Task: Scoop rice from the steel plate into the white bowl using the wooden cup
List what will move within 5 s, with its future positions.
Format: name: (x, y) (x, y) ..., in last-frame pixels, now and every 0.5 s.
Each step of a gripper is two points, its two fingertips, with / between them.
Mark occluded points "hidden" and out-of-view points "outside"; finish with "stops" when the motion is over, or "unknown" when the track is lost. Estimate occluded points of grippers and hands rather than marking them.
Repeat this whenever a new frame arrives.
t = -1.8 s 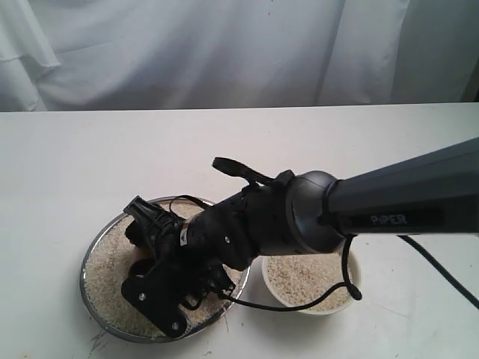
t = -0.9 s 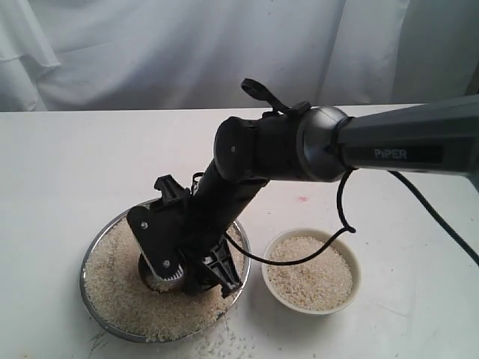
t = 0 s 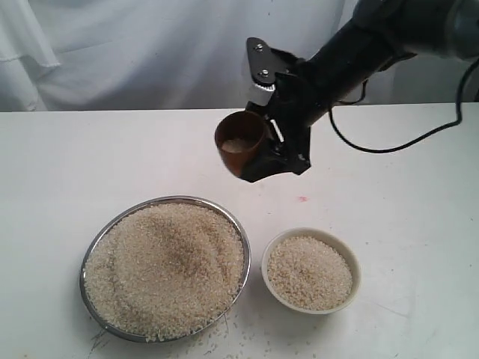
wooden cup: (243, 146) (320, 186) (319, 201) (318, 215) (317, 225) (311, 216) (308, 206) (306, 199) (306, 186) (308, 174) (312, 165)
robot's right gripper: (243, 178)/(239, 136) (327, 208)/(320, 158) (342, 217)/(329, 163) (335, 228)/(309, 180) (337, 234)/(304, 195) (328, 222)/(294, 187) (324, 214)/(290, 182) (321, 207)/(289, 176) (318, 193)/(288, 161) (321, 183)/(294, 151) (325, 172)/(300, 138)

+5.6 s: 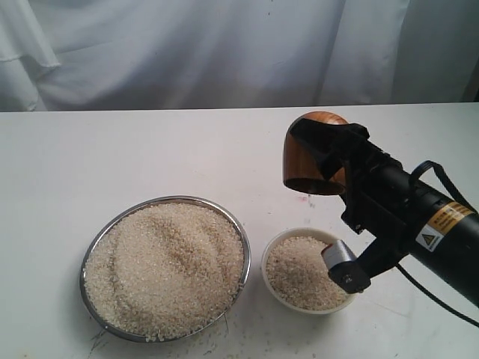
wooden cup: (317, 153) (323, 152) (346, 31) (395, 30) (391, 124) (415, 180) (394, 168) (335, 159) (301, 170) (291, 173) (284, 176)
robot's right gripper: (324, 161)/(301, 127) (324, 152)/(302, 118) (325, 43)/outside (357, 41)/(415, 32) (358, 127)/(414, 127) (378, 182)/(435, 181) (364, 173)/(416, 171) (306, 159)/(348, 156) (279, 176)/(319, 171) (268, 178)/(308, 175) (266, 178)/(307, 178)

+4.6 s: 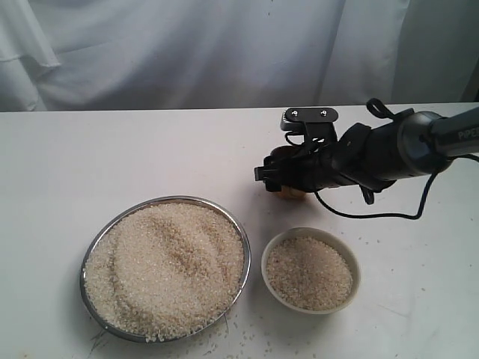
wooden cup: (290, 173) (282, 177) (274, 182) stops
robot's right gripper: (267, 178)/(307, 175) (266, 178)/(306, 177) (251, 191)/(294, 184) (241, 152)/(295, 140) (280, 116)/(281, 116) (353, 99)/(353, 99) (433, 85)/(433, 85) outside outside outside outside

